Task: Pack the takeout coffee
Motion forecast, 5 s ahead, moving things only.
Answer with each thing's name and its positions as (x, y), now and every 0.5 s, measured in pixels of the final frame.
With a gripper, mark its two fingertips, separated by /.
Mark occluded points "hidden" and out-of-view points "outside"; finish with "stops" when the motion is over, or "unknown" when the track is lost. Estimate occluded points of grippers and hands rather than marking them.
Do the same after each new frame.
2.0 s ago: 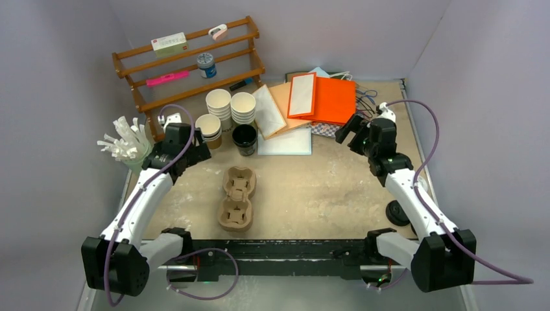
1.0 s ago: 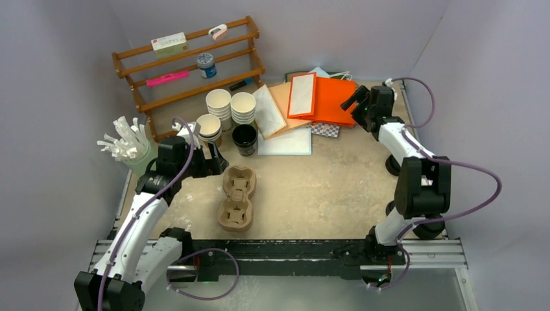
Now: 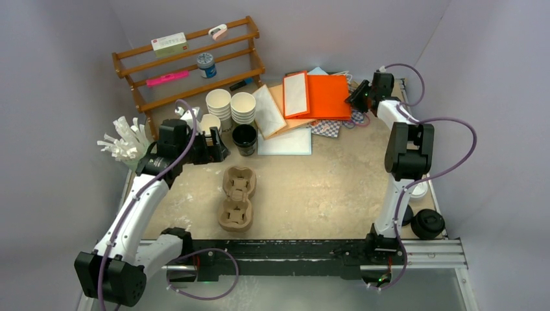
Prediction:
orange paper bag: (316, 96) (311, 95) (311, 95) (311, 95) (311, 95) (311, 95) (317, 95) (323, 95) (346, 95) (364, 95) (366, 97)
robot's left gripper: (208, 153)/(229, 152) (212, 139)/(233, 138) (213, 138)/(234, 138) (215, 139)/(235, 140) (217, 140)/(237, 142) (219, 143)/(239, 145) stops
robot's right gripper: (346, 101)/(349, 104) (350, 85)/(350, 85) (322, 68)/(335, 75) (302, 101)/(306, 103) (349, 77)/(354, 82) (305, 80)/(315, 86) (296, 95)/(303, 99) (314, 93)/(314, 93) (340, 72)/(353, 81) (288, 99)/(299, 102) (278, 118)/(281, 118)

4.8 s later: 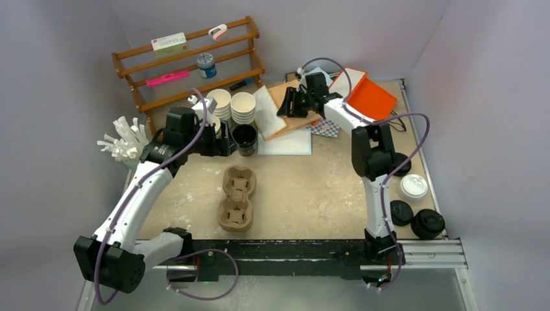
orange paper bag: (363, 95) (372, 99) (383, 102) stops
tan kraft paper bag: (289, 108) (302, 97) (313, 98) (325, 157) (326, 158) (326, 158) (321, 159) (315, 159) (315, 152) (318, 154) (319, 156)
robot's left gripper: (218, 145)/(238, 146) (218, 143)/(238, 144) (220, 139)/(239, 139) (242, 137)/(261, 138) (298, 149)/(323, 155) (297, 153)/(321, 157) (300, 152)/(315, 155) (303, 150)/(304, 150) (295, 136)/(296, 136) (302, 138)/(303, 138) (300, 141)/(301, 141)
robot's right gripper: (278, 114)/(287, 115) (283, 113)/(283, 113) (308, 107)/(308, 107) (312, 143)/(328, 144) (344, 141)/(363, 153) (347, 141)/(365, 153) (346, 148)/(364, 159) (345, 142)/(361, 152) (352, 137)/(367, 146) (350, 144)/(359, 150) (356, 149)/(366, 156)

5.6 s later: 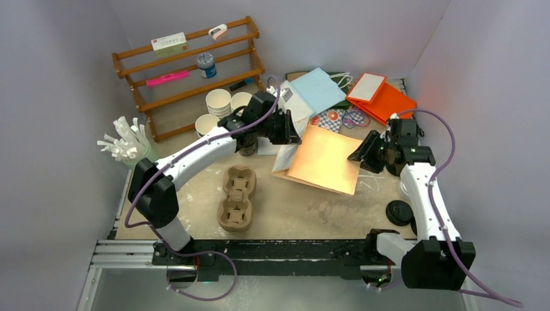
tan kraft paper bag: (318, 157) (320, 156) (345, 154) (345, 152) (345, 152) (344, 153) (340, 158) (309, 152) (308, 150) stops
robot's left gripper: (300, 141)/(301, 141) (298, 140)/(299, 140) (283, 141)/(293, 142) (301, 145)/(315, 147) (310, 156)/(321, 157) (320, 160)/(325, 160) (310, 163)/(311, 163) (306, 166)/(307, 166) (304, 164)/(305, 164) (297, 160)/(298, 160) (296, 160)/(297, 160)
robot's right gripper: (349, 157)/(357, 164) (350, 150)/(350, 150) (358, 133)/(358, 133) (359, 134)/(359, 134) (358, 135)/(358, 135) (357, 135)/(357, 135) (364, 124)/(364, 124) (359, 120)/(364, 123) (330, 118)/(340, 123) (320, 92)/(329, 97) (315, 102)/(327, 109)

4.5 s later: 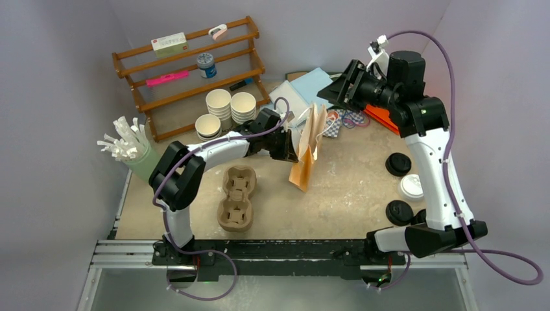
tan kraft paper bag: (308, 148) (306, 147) (305, 147) (309, 148) (312, 149) (317, 147) (321, 155) (322, 168) (325, 151) (315, 155) (312, 155)
robot's left gripper: (297, 160)/(298, 160) (296, 160)/(297, 160) (293, 158)/(295, 158) (292, 156)/(293, 156) (293, 155)/(294, 155) (292, 159)/(293, 159) (293, 159)/(297, 159) (297, 155)/(302, 154) (283, 148)/(297, 149) (262, 134)/(284, 134) (243, 129)/(264, 126)
robot's right gripper: (320, 93)/(330, 98) (315, 100)/(326, 107) (303, 100)/(314, 106) (307, 117)/(322, 125) (317, 134)/(327, 138) (331, 126)/(331, 126) (329, 119)/(329, 119) (328, 121)/(328, 121) (330, 122)/(330, 122) (317, 129)/(323, 130) (307, 106)/(324, 108)

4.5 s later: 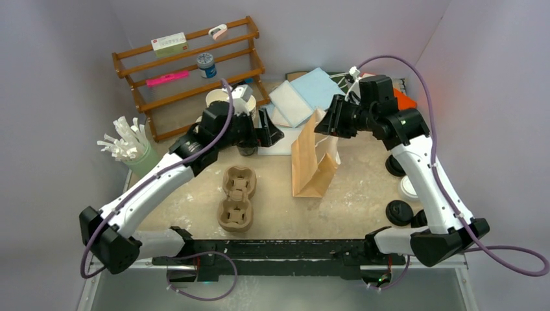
tan kraft paper bag: (314, 155) (312, 155) (310, 155) (310, 155) (312, 153) (314, 150) (307, 154) (300, 157) stops
robot's left gripper: (261, 133)/(282, 134) (245, 127)/(265, 124) (298, 135)/(327, 139) (281, 137)/(302, 138) (259, 135)/(261, 135) (262, 129)/(264, 129) (273, 132)/(274, 132) (275, 133)/(276, 133) (257, 134)/(276, 130) (219, 155)/(240, 149) (228, 192)/(241, 182)
robot's right gripper: (316, 129)/(323, 130) (308, 105)/(324, 107) (325, 114)/(345, 116) (335, 132)/(340, 133) (364, 127)/(364, 127) (373, 121)/(374, 121) (349, 131)/(362, 132) (324, 113)/(347, 114) (322, 110)/(346, 112) (321, 118)/(341, 120) (326, 116)/(346, 118)

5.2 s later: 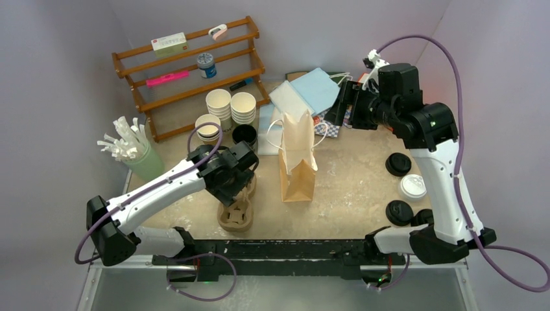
robot's left gripper: (234, 198)/(248, 181) (231, 204)/(241, 184) (228, 200)/(235, 181) (231, 199)/(237, 184) (232, 203)/(238, 186) (231, 201)/(235, 191) (229, 196)/(233, 186) stops
robot's right gripper: (327, 115)/(348, 118) (330, 116)/(352, 118) (330, 115)/(351, 117) (329, 116)/(350, 118) (328, 117)/(349, 119) (328, 118)/(349, 120) (327, 119)/(348, 120) (315, 111)/(327, 110) (300, 165)/(312, 159) (307, 187)/(325, 181) (316, 169)/(333, 168)

